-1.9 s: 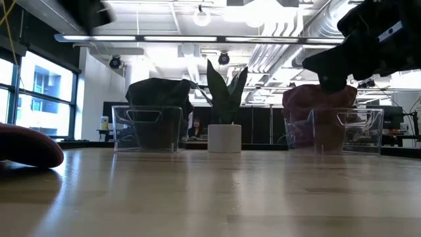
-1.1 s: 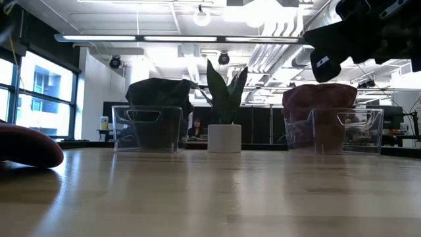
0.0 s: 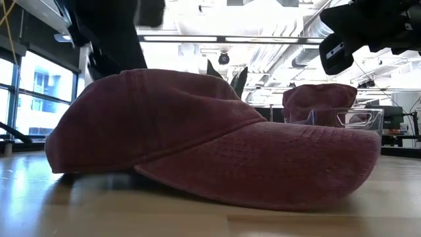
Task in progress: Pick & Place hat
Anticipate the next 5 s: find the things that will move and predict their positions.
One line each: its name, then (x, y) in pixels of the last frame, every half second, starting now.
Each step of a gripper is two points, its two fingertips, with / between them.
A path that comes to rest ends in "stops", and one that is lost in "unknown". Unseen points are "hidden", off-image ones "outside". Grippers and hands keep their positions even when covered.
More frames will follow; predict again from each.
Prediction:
maroon baseball cap: (205, 140) (204, 144) (204, 145) (204, 145) (232, 146) (270, 89) (201, 76) (237, 93) (242, 104) (268, 128) (266, 125)
robot's left gripper: (146, 72)/(149, 51) (162, 131)/(166, 124) outside (109, 79)/(108, 70) (124, 132)/(125, 119) outside (209, 4)/(209, 4) (227, 15)/outside (191, 18)/outside (182, 37)/(174, 29) (167, 77)/(156, 75)
robot's right gripper: (322, 13)/(322, 13) (323, 13)/(322, 13) (328, 2)/(328, 2) (337, 4)/(336, 4) (328, 8)/(327, 8) (326, 9)/(326, 10) (327, 9)/(327, 10) (340, 4)/(339, 5) (330, 24)/(313, 36) (323, 63)/(305, 71) (279, 119)/(279, 119)

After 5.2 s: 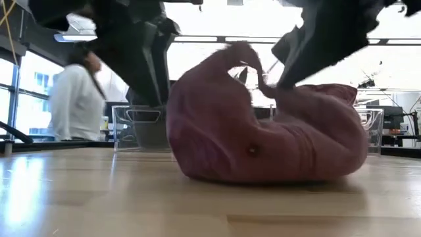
maroon baseball cap: (264, 124) (271, 124) (267, 122) (268, 120) (292, 122) (294, 95) (292, 87) (295, 84) (284, 92) (260, 111) (259, 112)
robot's left gripper: (167, 75)/(158, 77) (165, 84)/(167, 81) (202, 111)/(209, 99) (210, 137)/(218, 124) (244, 111)/(245, 109) (256, 38)/(257, 38) outside (264, 1)/(264, 1) (253, 16)/(253, 16) (240, 47)/(240, 47) (238, 52)/(238, 52)
robot's right gripper: (281, 88)/(279, 88) (304, 78)/(303, 79) (316, 42)/(304, 52) (317, 40)/(303, 51) (308, 42)/(297, 51) (270, 49)/(270, 49) (265, 93)/(265, 92) (265, 76)/(265, 76) (296, 38)/(279, 46) (279, 134)/(260, 119) (276, 110)/(274, 109)

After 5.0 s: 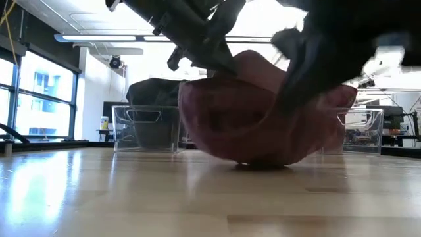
maroon baseball cap: (259, 112) (273, 124) (287, 137) (287, 140) (273, 143) (261, 144) (262, 145) (259, 147) (265, 144) (291, 139) (319, 131)
robot's left gripper: (238, 52)/(238, 52) (248, 67)/(249, 67) (247, 55)/(256, 39) (219, 22)/(216, 4) (244, 81)/(248, 72) (227, 101)/(236, 100) (234, 96)/(241, 92) (228, 139)/(233, 136) (227, 139)/(232, 137) (230, 125)/(236, 121) (252, 132)/(259, 128)
robot's right gripper: (276, 110)/(274, 109) (326, 114)/(326, 114) (312, 109)/(311, 110) (293, 107)/(292, 113) (321, 71)/(314, 88) (336, 56)/(325, 67) (331, 61)/(331, 61) (355, 111)/(320, 98) (309, 128)/(304, 124) (356, 81)/(345, 79) (356, 93)/(352, 92)

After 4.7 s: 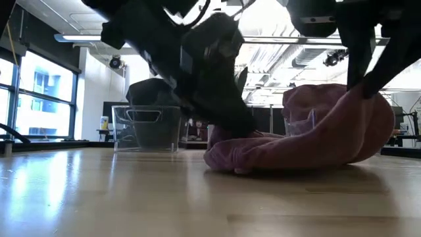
maroon baseball cap: (306, 137) (328, 128) (347, 128) (347, 127) (350, 126) (354, 125) (329, 127) (320, 128) (322, 128) (323, 129) (330, 140)
robot's left gripper: (246, 111)/(253, 105) (238, 141)/(245, 141) (273, 78)/(274, 77) (303, 90)/(295, 97) (302, 103)/(313, 122) (296, 121)/(296, 123) (278, 98)/(278, 99) (278, 98)/(278, 99) (274, 35)/(261, 29) (258, 137)/(258, 138) (264, 85)/(264, 86)
robot's right gripper: (363, 94)/(351, 92) (393, 77)/(388, 76) (412, 77)/(409, 76) (386, 78)/(385, 78) (374, 76)/(373, 76) outside/(418, 69) outside/(391, 80) outside/(394, 154) (394, 155)/(392, 154) (400, 142)/(398, 141) (414, 136)/(411, 135)

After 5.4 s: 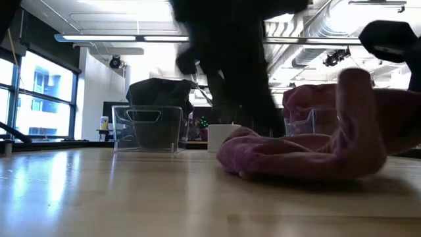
maroon baseball cap: (330, 136) (319, 120) (330, 118) (331, 67) (331, 14) hidden hidden hidden hidden hidden hidden
robot's left gripper: (275, 98)/(275, 98) (291, 150)/(291, 150) (241, 84)/(240, 84) (169, 32)/(169, 32) (185, 33)/(185, 32) (270, 6)/outside outside outside outside outside outside
robot's right gripper: (400, 133)/(398, 132) (375, 90)/(372, 88) (380, 97)/(379, 96) (387, 78)/(386, 78) outside outside outside outside outside outside outside

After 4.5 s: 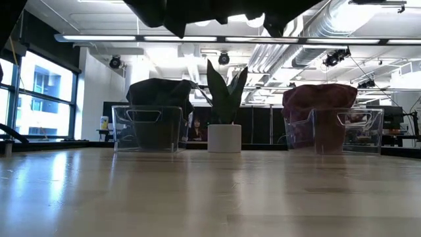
maroon baseball cap: hidden hidden (325, 34) (294, 80) (286, 86) (288, 86) (289, 89) (289, 87) (288, 85) (290, 83) (315, 77)
robot's left gripper: outside outside (293, 52)/(293, 52) (235, 111)/(235, 111) (236, 108)/(236, 108) (238, 106)/(238, 106) (241, 104)/(241, 104) (241, 104)/(241, 104) (242, 103)/(242, 103) (242, 103)/(242, 103) (248, 89)/(247, 86)
robot's right gripper: outside outside (367, 65)/(341, 74) (406, 54)/(371, 70) (370, 54)/(347, 56) (348, 67)/(338, 68) (368, 62)/(351, 70) (355, 68)/(328, 82) (342, 52)/(324, 61) (354, 68)/(335, 75) (366, 15)/(362, 18)

